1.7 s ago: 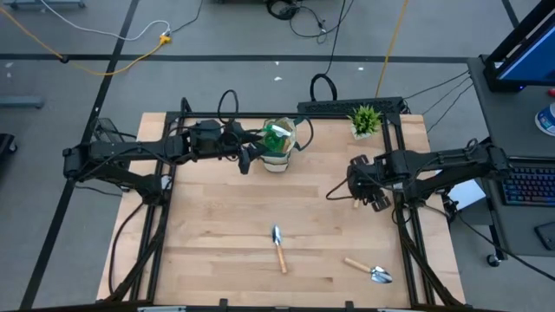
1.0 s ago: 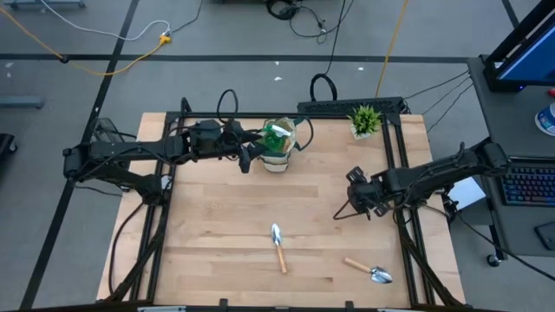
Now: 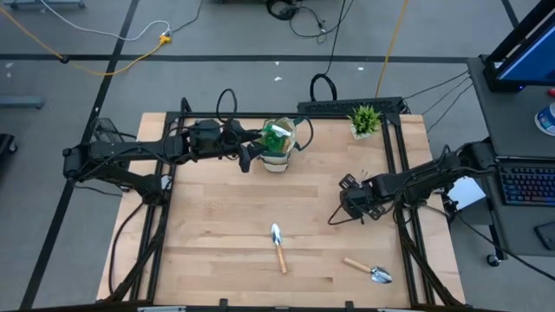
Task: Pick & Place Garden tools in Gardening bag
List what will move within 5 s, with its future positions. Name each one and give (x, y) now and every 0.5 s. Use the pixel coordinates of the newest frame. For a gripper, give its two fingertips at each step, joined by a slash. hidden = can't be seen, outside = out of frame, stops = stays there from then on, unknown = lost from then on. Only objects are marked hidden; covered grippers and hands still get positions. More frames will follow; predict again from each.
hand rake with wooden handle: (358, 189) hidden hidden hidden (300, 199) (301, 200) (316, 193) (311, 187) (310, 147) (307, 110) (301, 116)
robot's left gripper: (262, 135)/(268, 147) (262, 136)/(268, 147) (262, 136)/(268, 147) (263, 137)/(268, 149) (265, 147)/(267, 160) (266, 149)/(267, 163) (266, 150)/(267, 163) (266, 149)/(267, 163) (266, 148)/(268, 162) (266, 148)/(268, 162) (259, 151)/(259, 166)
robot's right gripper: (356, 202)/(348, 195) (347, 201)/(346, 198) (331, 194)/(330, 191) (304, 189)/(304, 185) (290, 191)/(289, 188) (300, 192)/(297, 189) (328, 185)/(324, 181) (329, 184)/(325, 180) (315, 134)/(313, 130) (326, 95)/(326, 93) (315, 102)/(316, 99)

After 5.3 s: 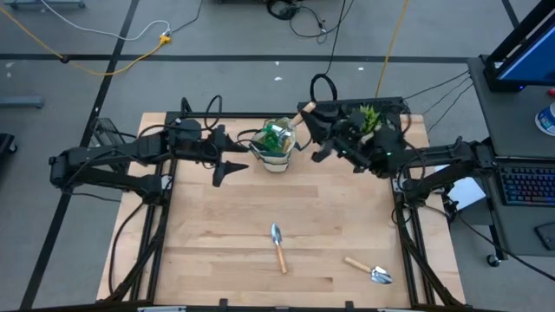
hand rake with wooden handle: (297, 120) (277, 133) (270, 131) (269, 130) (268, 129) (268, 134) (268, 139) (267, 143) stops
robot's left gripper: (248, 151)/(248, 166) (238, 156)/(238, 170) (231, 158)/(232, 172) (231, 156)/(232, 169) (230, 155)/(232, 168) (230, 155)/(232, 168) (231, 156)/(232, 169) stops
robot's right gripper: (303, 110)/(304, 108) (277, 123)/(279, 121) (268, 119)/(271, 117) (270, 114)/(272, 112) (268, 113)/(271, 112) (263, 118)/(266, 116) (261, 121)/(267, 116) (259, 125)/(267, 118) (265, 149)/(271, 136) (297, 185)/(301, 171) (325, 234)/(323, 220)

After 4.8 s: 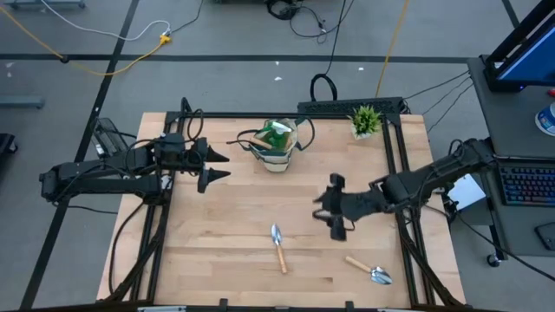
wide trowel with wooden handle: (369, 270) (369, 270) (369, 270) (369, 270) (369, 270) (369, 271) (370, 267) (354, 245) hidden (287, 177) (279, 174)
robot's right gripper: (312, 215)/(313, 202) (341, 246)/(338, 233) (348, 266)/(346, 252) (349, 272)/(350, 260) (348, 270)/(350, 257) (348, 267)/(350, 258) (349, 261)/(349, 257) (338, 242)/(338, 239) (305, 200)/(307, 197) (282, 166)/(284, 163) (276, 159)/(276, 156)

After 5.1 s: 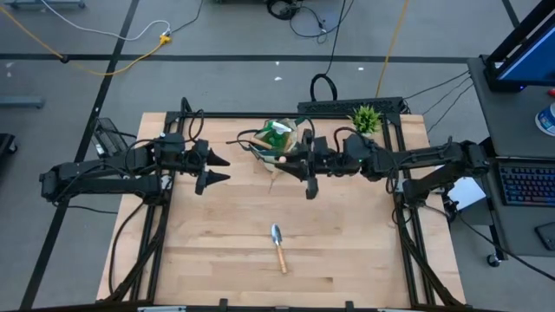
wide trowel with wooden handle: (277, 173) (290, 185) (301, 197) (296, 174) (296, 137) (298, 121) (294, 130) (284, 159) (268, 187) (255, 192) (255, 192)
robot's left gripper: (230, 165)/(230, 177) (230, 164)/(230, 177) (230, 165)/(230, 177) (230, 165)/(230, 177) (230, 165)/(230, 176) (230, 165)/(230, 176) (230, 164)/(230, 176) (232, 158)/(232, 170) (235, 170)/(235, 181) (250, 179)/(246, 188) (261, 178)/(258, 187)
robot's right gripper: (276, 162)/(276, 158) (298, 181)/(296, 175) (334, 201)/(331, 196) (322, 179)/(320, 173) (327, 125)/(327, 120) (335, 115)/(335, 110) (301, 112)/(304, 109) (289, 143)/(292, 141) (261, 170)/(263, 168) (253, 172)/(253, 171) (253, 173)/(253, 171)

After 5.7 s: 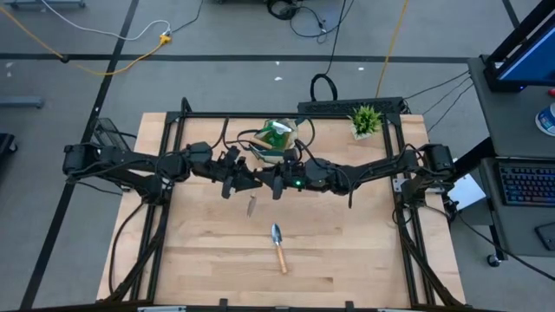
wide trowel with wooden handle: (254, 192) (253, 194) (243, 205) (248, 186) (260, 154) (276, 125) (283, 129) (285, 137) (285, 143) stops
robot's left gripper: (264, 181)/(263, 185) (263, 183)/(263, 186) (256, 199)/(255, 200) (245, 179)/(241, 181) (266, 137)/(266, 141) (281, 113)/(282, 116) (288, 117)/(289, 119) (291, 126)/(292, 128) (289, 134)/(291, 137) (286, 128)/(291, 138) (276, 142)/(276, 156)
robot's right gripper: (253, 172)/(254, 171) (252, 174)/(254, 170) (261, 173)/(264, 166) (279, 180)/(282, 173) (295, 192)/(297, 185) (312, 190)/(314, 183) (320, 187)/(322, 179) stops

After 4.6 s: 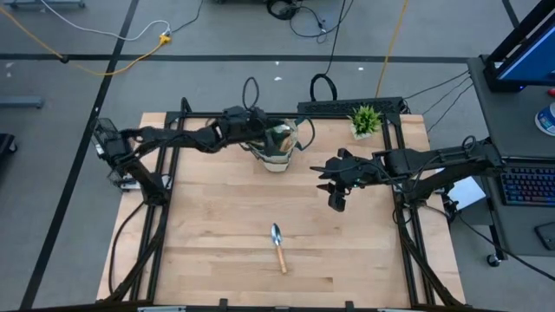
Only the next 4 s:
robot's left gripper: (285, 124)/(290, 135) (272, 153)/(271, 167) (261, 203)/(262, 212) (266, 225)/(270, 230) (283, 240)/(287, 243) (282, 249)/(291, 250) (278, 259)/(288, 258) (276, 256)/(286, 256) (276, 262)/(286, 261)
robot's right gripper: (317, 186)/(319, 179) (318, 186)/(320, 179) (318, 187)/(320, 179) (332, 188)/(332, 180) (352, 192)/(350, 184) (356, 193)/(355, 185) stops

